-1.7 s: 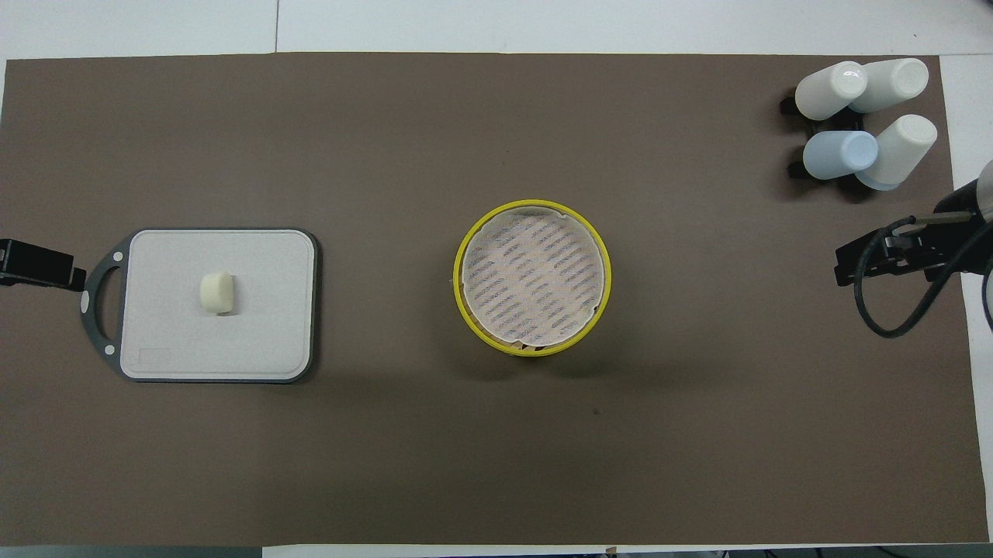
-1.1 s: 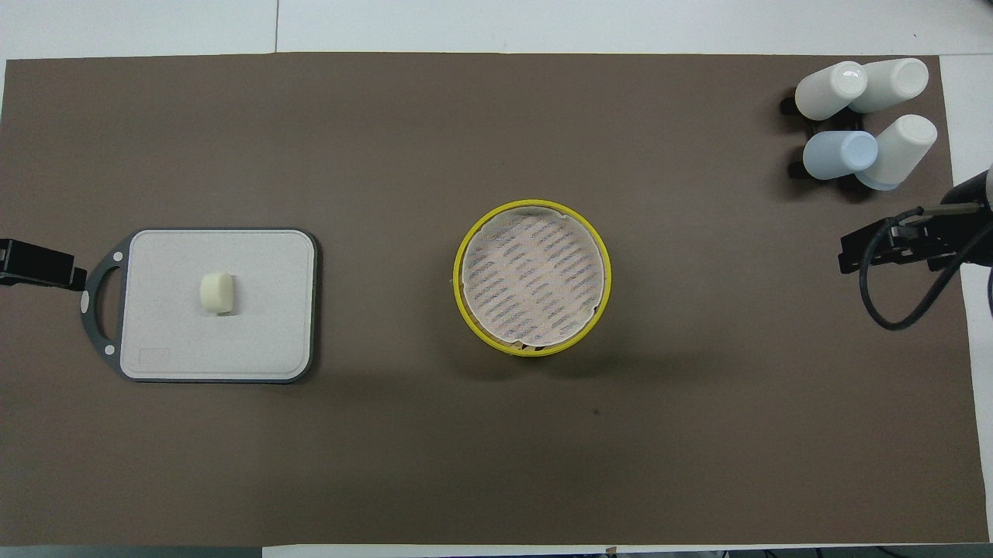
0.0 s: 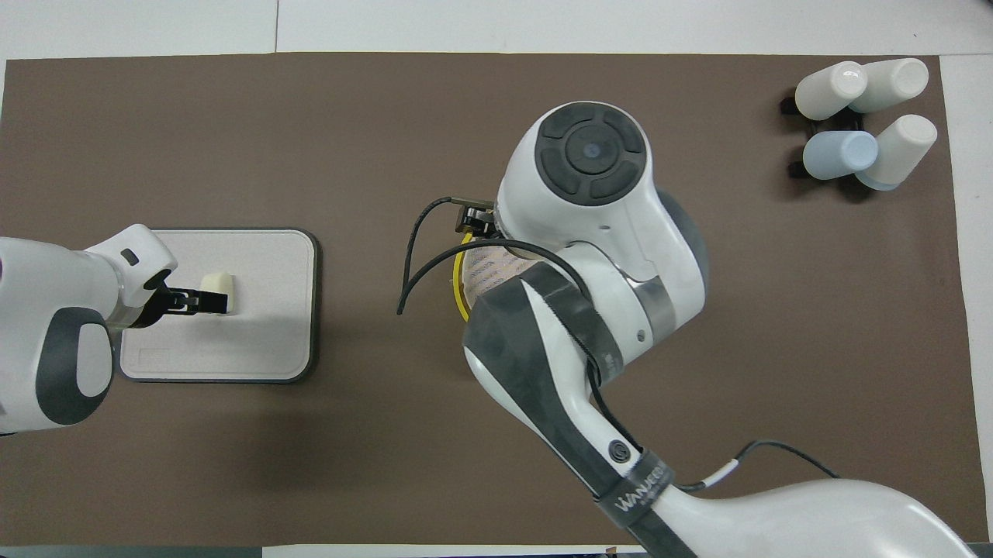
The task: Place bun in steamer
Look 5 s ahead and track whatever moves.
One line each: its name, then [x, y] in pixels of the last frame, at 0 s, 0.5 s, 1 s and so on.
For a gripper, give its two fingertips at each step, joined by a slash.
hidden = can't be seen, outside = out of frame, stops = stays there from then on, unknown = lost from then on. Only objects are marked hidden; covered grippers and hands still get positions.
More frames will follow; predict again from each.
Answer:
small white bun: [217, 293] [217, 293] [217, 293] [217, 293] [203, 284] [198, 268] [209, 261] [233, 252] hidden hidden hidden
yellow-rimmed steamer lid with paper liner: [532, 277] [532, 277] [532, 277] [532, 277] [532, 277] [532, 277] [533, 279] [575, 281] [719, 277] [853, 261] [864, 240]
robot's left gripper: [222, 302]/[165, 301] [237, 292]/[182, 291] [246, 291]/[197, 289] [226, 289]/[218, 289] [211, 277]/[205, 277] [206, 256]/[199, 256] [217, 253]/[210, 254] [234, 242]/[227, 243] [346, 232]/[338, 234] [505, 273]/[498, 275] [532, 283]/[514, 287]
robot's right gripper: [547, 249]/[481, 234] [487, 251]/[428, 237] [474, 263]/[414, 250] [482, 285]/[424, 273] [490, 293]/[433, 288] [486, 289]/[445, 287] [462, 288]/[456, 287] [486, 294]/[480, 294] [637, 271]/[630, 271] [789, 259]/[782, 259] [791, 245]/[784, 246]

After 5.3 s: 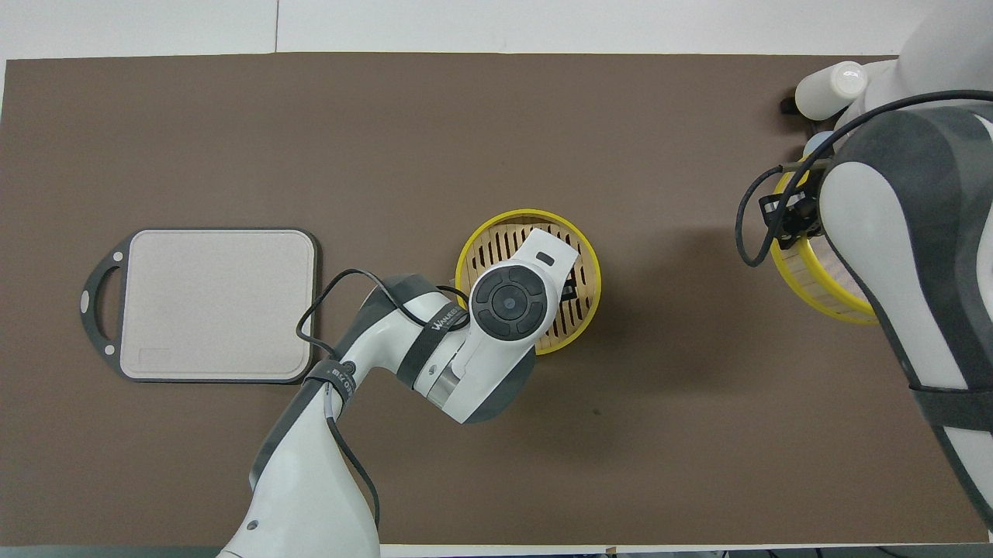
yellow-rimmed steamer lid with paper liner: [861, 236] [857, 240] [858, 229] [782, 222] [697, 222] hidden [598, 287] [583, 279] [554, 278] [537, 271] [529, 274]
robot's left gripper: [551, 289]/[505, 301] [551, 286]/[498, 301] [435, 257]/[372, 277] [180, 251]/[106, 267] [108, 270]/[30, 277] [83, 279]/outside [75, 273]/outside stops
robot's right gripper: [789, 240]/[782, 241] [788, 247]/[781, 248] [796, 247]/[789, 249] [703, 243]/[697, 245] [606, 249]/[600, 250] [529, 310]/[523, 311] [524, 310]/[518, 312] [512, 303]/[507, 305] [481, 302]/[475, 304] [467, 292]/[461, 293] [459, 295]/[453, 296]

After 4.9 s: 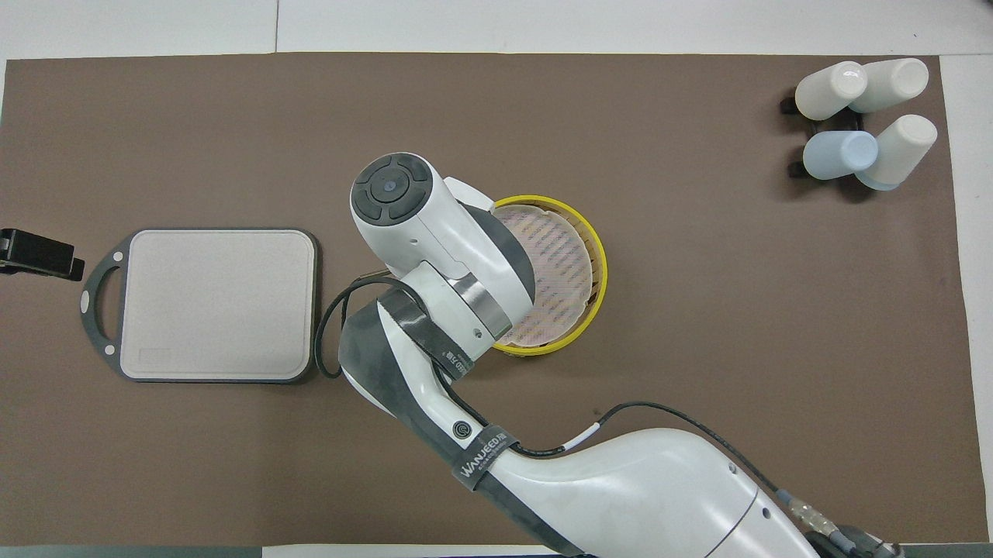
robot's right gripper: [458, 295]/[453, 296] [464, 290]/[458, 291] [458, 287]/[452, 288] [455, 287]/[450, 288] [458, 288]/[453, 289] [459, 290]/[454, 291] [461, 290]/[456, 291] [462, 290]/[455, 291] [486, 283]/[436, 291] [535, 246]/[467, 252] [753, 205]/[670, 198]

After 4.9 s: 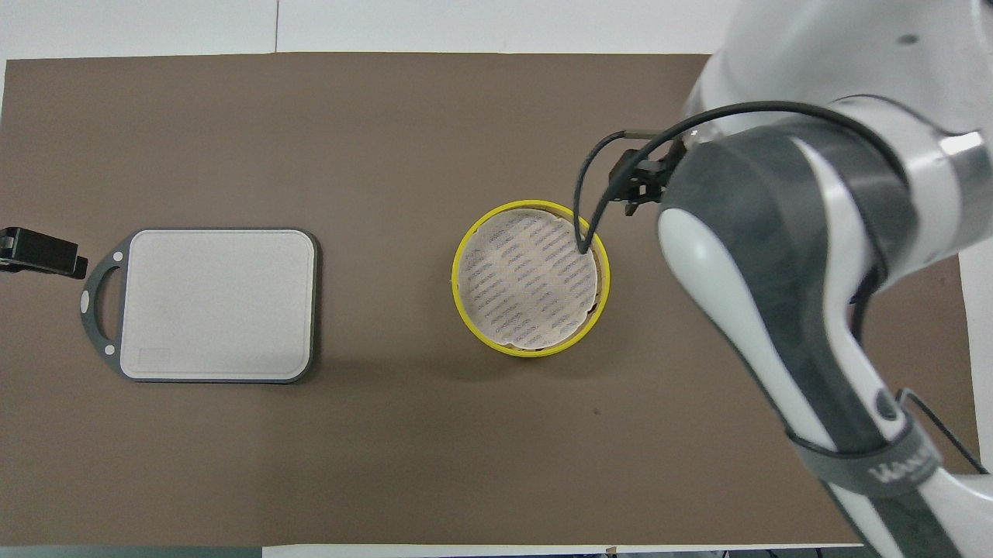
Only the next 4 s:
robot's right gripper: [715, 212]/[634, 206] [884, 191]/[798, 175] [959, 222]/[865, 201] outside/[929, 251] [977, 260]/[882, 252] [947, 229]/[859, 225] [900, 226]/[814, 226] [910, 234]/[823, 233] [907, 234]/[820, 233]

